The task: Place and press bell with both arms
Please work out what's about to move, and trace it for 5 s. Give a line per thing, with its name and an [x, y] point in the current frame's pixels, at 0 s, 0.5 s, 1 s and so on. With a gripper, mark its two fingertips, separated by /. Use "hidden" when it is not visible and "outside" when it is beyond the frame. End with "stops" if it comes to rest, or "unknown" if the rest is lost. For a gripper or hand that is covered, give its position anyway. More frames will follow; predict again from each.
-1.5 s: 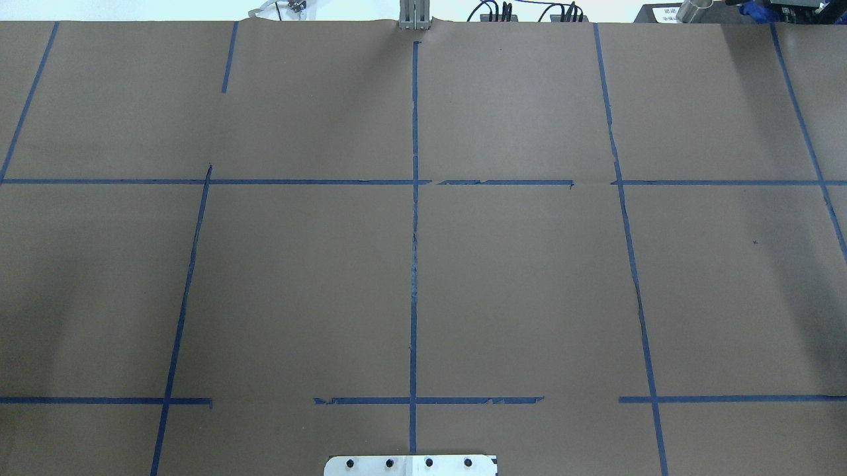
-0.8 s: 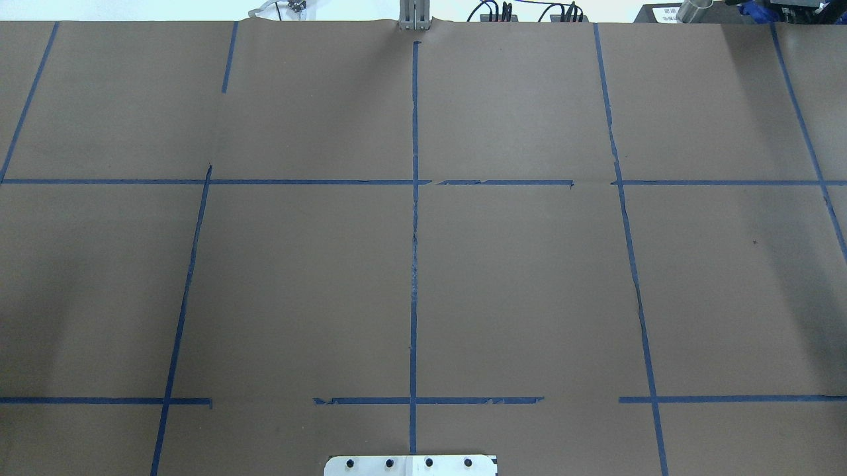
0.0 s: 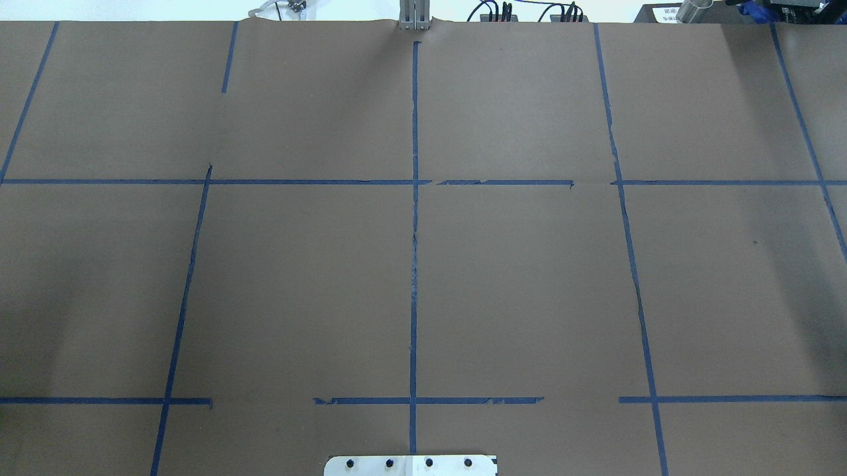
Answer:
blue call bell: hidden hidden [212, 286] [256, 267] [349, 232] [420, 211] [418, 221] [416, 230] stops
robot's left gripper: outside outside [95, 321]/[121, 323] [238, 269]/[269, 267] [328, 236]/[362, 233] [403, 211]/[437, 209] [393, 231]/[426, 230] [396, 239]/[429, 238] [394, 234]/[429, 233] [393, 215]/[441, 214] [356, 183]/[405, 179]
robot's right gripper: outside outside outside outside outside outside outside outside outside outside [834, 194]/outside

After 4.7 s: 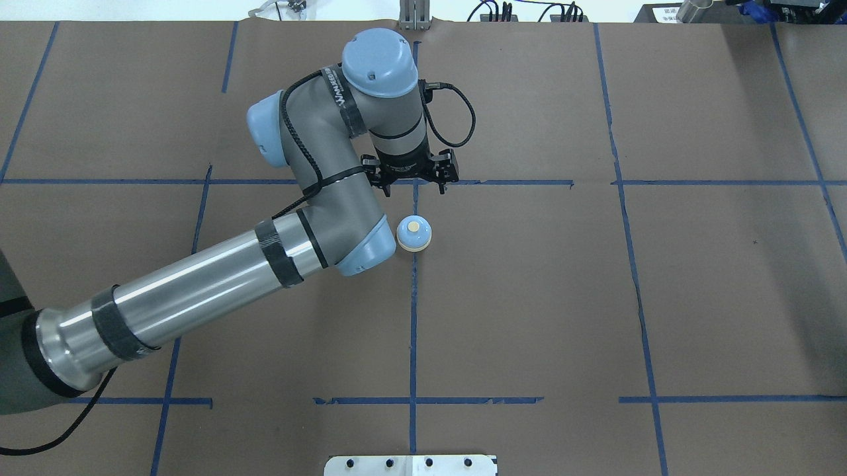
robot's left gripper: [391, 199]/[440, 196] [314, 180]/[364, 175] [205, 189]/[256, 190] [169, 195]/[220, 198] [162, 199]/[213, 202] [162, 199]/[213, 202] [163, 198]/[213, 201] [163, 197]/[214, 200] [149, 206]/[200, 209] [111, 212]/[162, 221] outside/[22, 216]
robot's right gripper: outside [774, 185]/[811, 176] [586, 163]/[618, 166] [469, 197]/[470, 197] [423, 204]/[423, 204] [410, 217]/[410, 217] [405, 224]/[405, 224] [417, 202]/[417, 202] [541, 171]/[541, 171] [696, 139]/[721, 137] [832, 151]/outside

